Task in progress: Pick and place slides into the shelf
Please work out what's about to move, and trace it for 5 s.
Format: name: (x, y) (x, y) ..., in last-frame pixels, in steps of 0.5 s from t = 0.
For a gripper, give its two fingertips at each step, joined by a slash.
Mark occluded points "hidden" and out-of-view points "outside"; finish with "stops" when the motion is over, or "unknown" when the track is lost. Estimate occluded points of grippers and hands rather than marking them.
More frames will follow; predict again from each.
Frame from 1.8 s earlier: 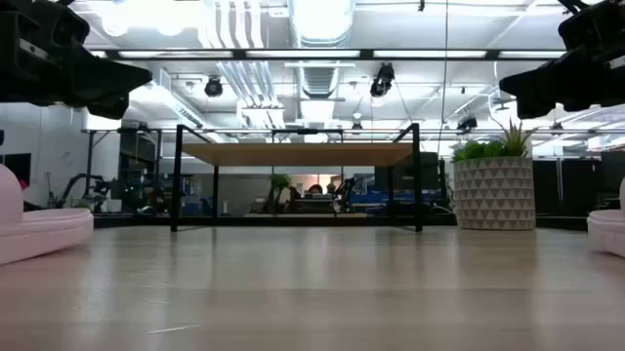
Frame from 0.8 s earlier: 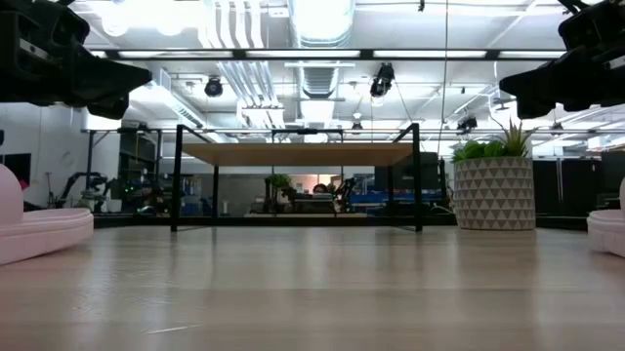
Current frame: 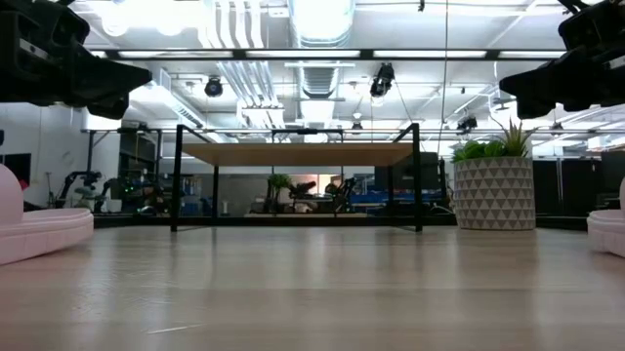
robot's left gripper: (148, 88)/(148, 88) (148, 88)/(148, 88) (148, 88)/(148, 88) (148, 88)/(148, 88) (148, 88)/(148, 88) (148, 87)/(148, 87) (152, 59)/(152, 59) outside (147, 0)/outside (157, 16)/(147, 5) (158, 17)/(148, 6)
robot's right gripper: (499, 86)/(499, 86) (499, 86)/(499, 86) (499, 86)/(499, 86) (499, 86)/(499, 86) (499, 84)/(499, 84) (499, 81)/(499, 81) (501, 39)/(498, 41) outside outside outside/(454, 5) outside

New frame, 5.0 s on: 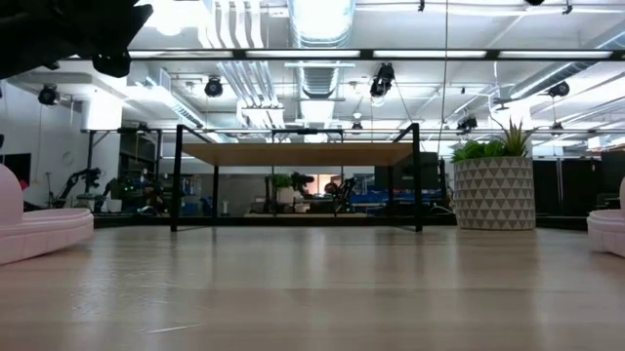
pink slide sandal: (613, 228) (613, 228) (613, 228) (613, 228) (613, 228) (613, 228) (605, 218) (583, 193) (561, 168) (465, 95) (428, 46)
robot's left gripper: (158, 17)/(148, 6) (158, 18)/(148, 6) (160, 21)/(150, 10) (162, 26)/(153, 15) stops
robot's right gripper: outside outside outside outside outside outside outside outside (616, 124)/(615, 125) (460, 53)/(460, 53) (423, 8)/(423, 8)

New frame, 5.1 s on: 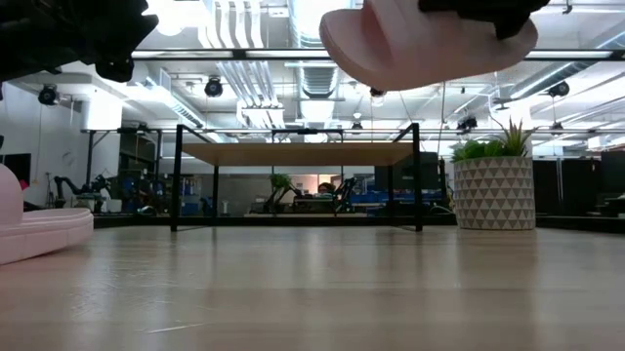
pink slide sandal: (426, 39) (414, 47) (403, 26) (398, 18) (398, 18) (396, 18) (395, 17) (392, 18) (374, 16) (342, 12) (325, 30)
robot's left gripper: (163, 27)/(154, 17) (177, 37)/(167, 23) (222, 33)/(213, 10) (273, 33)/(271, 9) (307, 27)/(310, 2) (320, 33)/(326, 10) (322, 29)/(324, 20) (322, 27)/(322, 26) (297, 27)/(297, 26) (262, 21)/(262, 20) (248, 43)/(247, 42)
robot's right gripper: (418, 9)/(418, 9) (401, 21)/(401, 21) outside outside outside outside outside outside outside outside outside

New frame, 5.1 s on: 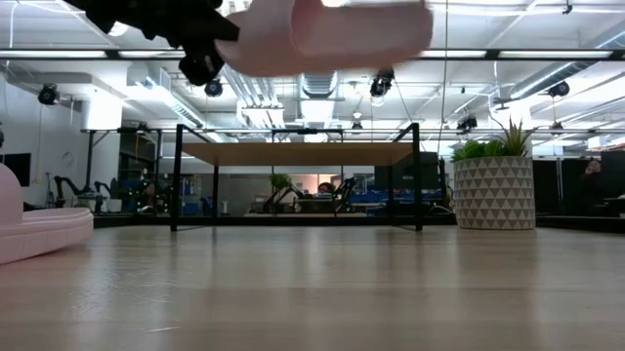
pink slide sandal: (322, 34) (319, 23) (305, 5) (305, 2) (309, 4) (314, 4) (320, 1) (330, 0) (337, 9) (339, 25) (338, 41)
robot's left gripper: (245, 38)/(244, 37) (238, 36)/(237, 34) (236, 28)/(235, 27) (243, 27)/(242, 25) (254, 31)/(254, 29) (253, 30)/(252, 28) (262, 39)/(255, 23) (269, 18)/(262, 7) outside (280, 8)/(275, 20) (302, 15)/(301, 32)
robot's right gripper: outside outside outside outside outside outside outside outside outside (375, 5)/(376, 2) (368, 29)/(370, 26)

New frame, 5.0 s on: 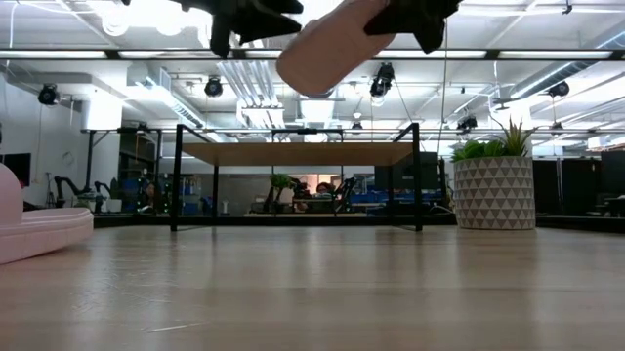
pink slide sandal: (338, 41) (330, 49) (325, 51) (318, 48) (308, 43) (310, 33) (313, 30) (316, 32) (319, 33) (323, 39) (321, 47)
robot's left gripper: (302, 15)/(301, 32) (321, 33)/(320, 51) (324, 44)/(323, 53) (313, 44)/(313, 50) (297, 38)/(293, 44) (302, 24)/(299, 31) (307, 16)/(303, 23) (311, 18)/(308, 26) (311, 17)/(309, 24) (287, 1)/(281, 29) outside/(280, 28)
robot's right gripper: (368, 29)/(370, 26) (364, 45)/(365, 41) (361, 36)/(362, 33) (361, 15)/(366, 4) outside outside (335, 22)/(338, 16) (322, 36)/(325, 29) (325, 32)/(326, 32) (338, 36)/(338, 36) (342, 48)/(342, 48)

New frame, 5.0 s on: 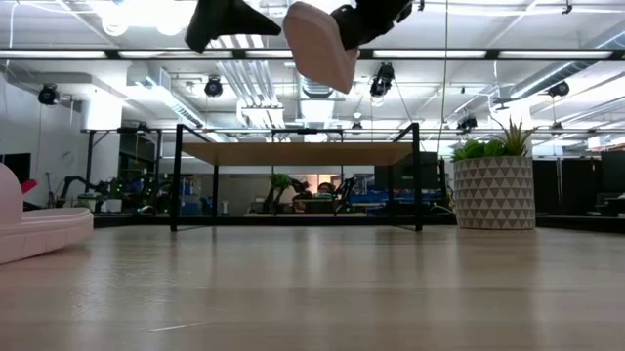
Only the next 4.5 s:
pink slide sandal: (321, 47) (320, 54) (319, 57) (319, 57) (318, 56) (307, 49) (274, 46) (252, 71) (238, 104) (232, 118)
robot's left gripper: outside/(280, 28) outside/(306, 35) (306, 17)/(301, 46) (307, 28)/(302, 53) (305, 39)/(304, 45) (293, 33)/(292, 39) (254, 33)/(255, 38) (235, 45)/(235, 49) (232, 87)/(231, 91) (222, 102)/(222, 107)
robot's right gripper: (342, 48)/(342, 48) (341, 53)/(341, 53) (340, 56)/(340, 56) (338, 54)/(338, 54) (337, 52)/(338, 52) (333, 45)/(337, 42) (340, 16)/(347, 12) (360, 7)/(364, 5) (361, 18)/(364, 17) (361, 18)/(364, 16)

